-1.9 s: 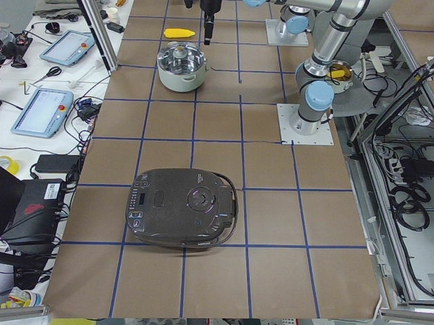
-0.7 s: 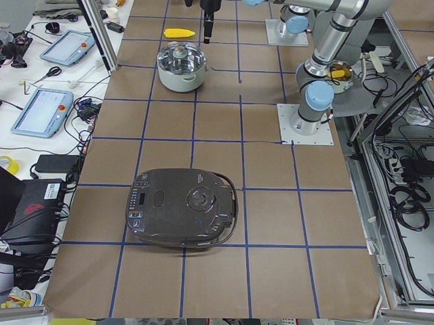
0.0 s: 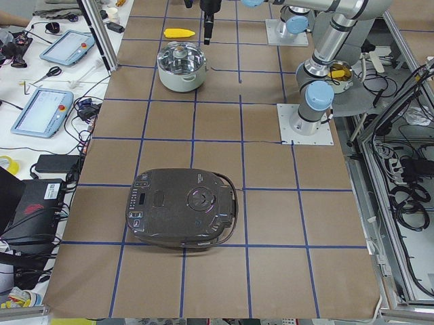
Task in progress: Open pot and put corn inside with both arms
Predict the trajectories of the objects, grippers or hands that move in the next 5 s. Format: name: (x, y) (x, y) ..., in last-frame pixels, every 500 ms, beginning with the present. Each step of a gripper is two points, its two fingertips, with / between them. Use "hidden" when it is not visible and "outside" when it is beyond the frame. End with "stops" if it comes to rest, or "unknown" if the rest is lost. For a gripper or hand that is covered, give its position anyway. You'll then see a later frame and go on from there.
glass pot lid: (181, 58) (181, 58) (181, 58) (181, 58) (181, 58) (181, 58) (181, 58) (181, 57) (181, 57) (179, 58) (174, 65)
yellow corn cob: (179, 32) (179, 32) (179, 32) (179, 32) (179, 32) (179, 32) (179, 32) (179, 31) (177, 28) (176, 24) (174, 20)
right gripper: (207, 45)/(207, 40) (201, 42)/(201, 37) (195, 40)/(196, 35) (186, 45)/(187, 40) (177, 52)/(178, 47) (174, 55)/(175, 49) (176, 55)/(177, 49) (178, 54)/(178, 49) (178, 53)/(179, 49) (177, 54)/(178, 50) (171, 63)/(172, 58)
left gripper: outside outside outside outside (176, 31)/(177, 26) (177, 32)/(178, 28) (178, 34)/(178, 30) (178, 34)/(179, 30) (177, 31)/(178, 26) (176, 27)/(177, 23) (174, 22)/(175, 18)

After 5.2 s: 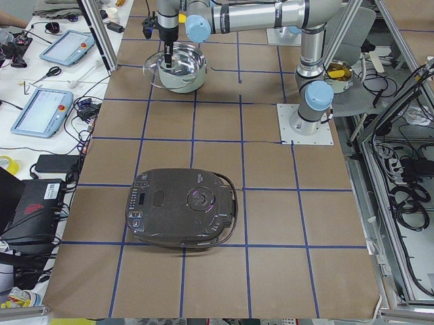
glass pot lid: (171, 69) (178, 107) (184, 128) (189, 137) (191, 138) stops
yellow corn cob: (173, 18) (173, 25) (175, 37) (178, 51) (181, 57) (181, 61) (181, 66) stops
right gripper: (168, 67)/(169, 62) (174, 107)/(175, 102) (180, 129)/(181, 123) (184, 137)/(186, 132) (186, 138)/(187, 132) (185, 139)/(187, 133) (185, 140)/(186, 134) (180, 128)/(181, 121) (178, 105)/(178, 99) (188, 77)/(189, 71) (198, 48)/(199, 43)
left gripper: (173, 20)/(174, 16) (173, 29)/(174, 23) (176, 42)/(177, 36) (180, 55)/(180, 50) (183, 58)/(183, 53) (185, 43)/(185, 38) (187, 28)/(187, 23) outside outside outside outside

